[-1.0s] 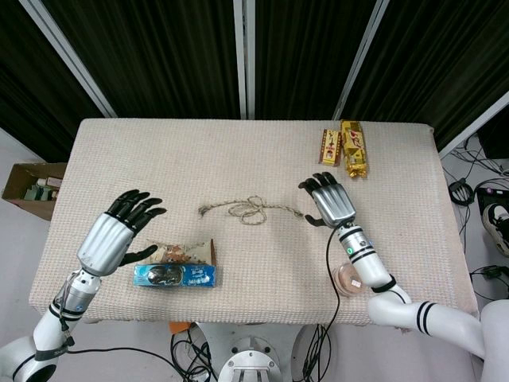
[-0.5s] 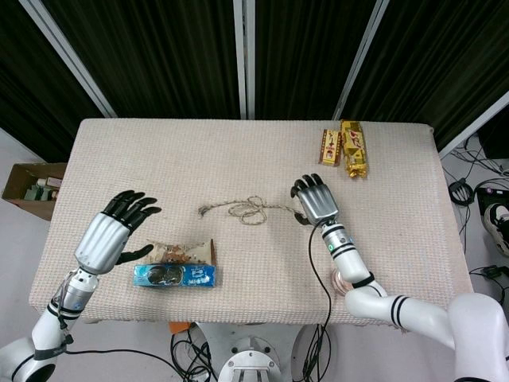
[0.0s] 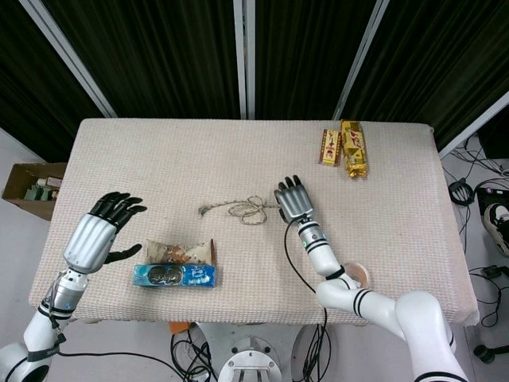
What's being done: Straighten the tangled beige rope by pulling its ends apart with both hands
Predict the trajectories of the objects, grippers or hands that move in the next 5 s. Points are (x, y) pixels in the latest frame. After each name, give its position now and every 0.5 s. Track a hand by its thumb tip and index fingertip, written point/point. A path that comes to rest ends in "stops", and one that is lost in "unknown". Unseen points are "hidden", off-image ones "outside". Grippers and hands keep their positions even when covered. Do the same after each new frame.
beige rope: (250, 209) (250, 209) (251, 209) (255, 206) (260, 204) (265, 203) (268, 202) (269, 202) (269, 201) (257, 192) (252, 200)
left robot hand: (141, 246)/(146, 208) (141, 246)/(146, 208) (142, 245)/(149, 208) (156, 236)/(161, 203) (184, 222)/(186, 197) (208, 215)/(209, 197) (218, 210)/(218, 200) (217, 206)/(218, 201) (204, 200)/(205, 195) (134, 197)/(134, 192) (122, 201)/(123, 197)
right robot hand: (281, 209)/(278, 200) (281, 207)/(279, 201) (285, 204)/(283, 198) (297, 198)/(295, 191) (311, 192)/(310, 185) (322, 187)/(323, 181) (328, 185)/(329, 180) (331, 185)/(332, 181) (340, 185)/(340, 181) (383, 192)/(384, 186) (385, 198)/(387, 193)

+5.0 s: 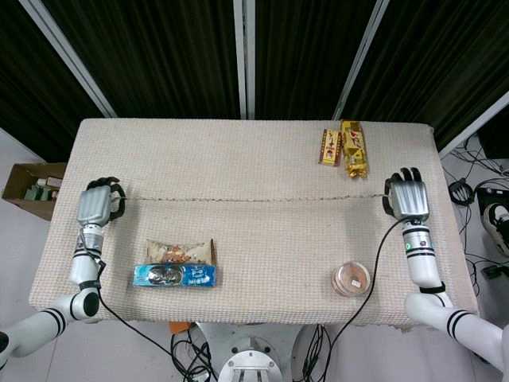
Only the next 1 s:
right robot hand: (385, 198)/(387, 193) (382, 206)/(383, 201) (380, 212)/(381, 206)

